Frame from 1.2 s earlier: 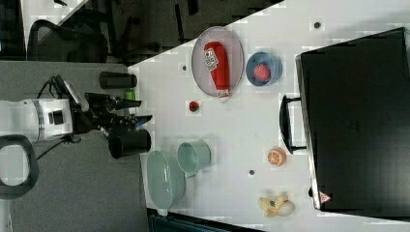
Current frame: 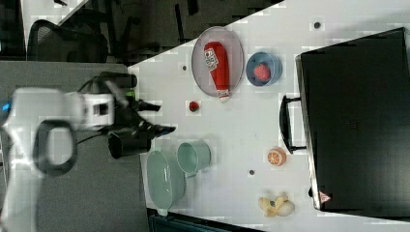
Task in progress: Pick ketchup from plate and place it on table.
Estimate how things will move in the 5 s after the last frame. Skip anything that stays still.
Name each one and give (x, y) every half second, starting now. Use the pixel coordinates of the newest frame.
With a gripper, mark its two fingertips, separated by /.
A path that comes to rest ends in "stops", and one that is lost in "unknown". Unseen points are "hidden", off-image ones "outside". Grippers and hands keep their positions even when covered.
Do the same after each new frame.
red ketchup bottle: (218, 69) (218, 69) (218, 69) (218, 69) (219, 65) (220, 60) (216, 57) (195, 63) (187, 77) (188, 97) (227, 124)
black robot gripper: (175, 129)/(161, 107) (197, 114)/(188, 108) (215, 99)/(206, 98) (230, 84)/(221, 84) (233, 74)/(224, 74) (234, 66)/(225, 66) (229, 62)/(220, 63) (207, 70)/(199, 69) (199, 86)/(191, 85) (201, 107)/(192, 105) (238, 135)/(230, 131)

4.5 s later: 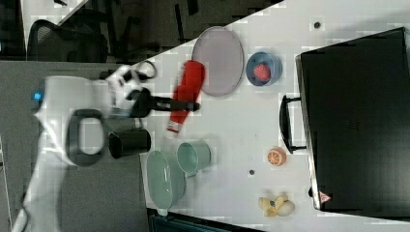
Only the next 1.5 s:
red ketchup bottle: (186, 95) (226, 123) (246, 137) (251, 142)
black robot gripper: (199, 106)/(191, 104) (237, 134)/(228, 130) (243, 141)/(232, 135) (225, 133)/(209, 123)

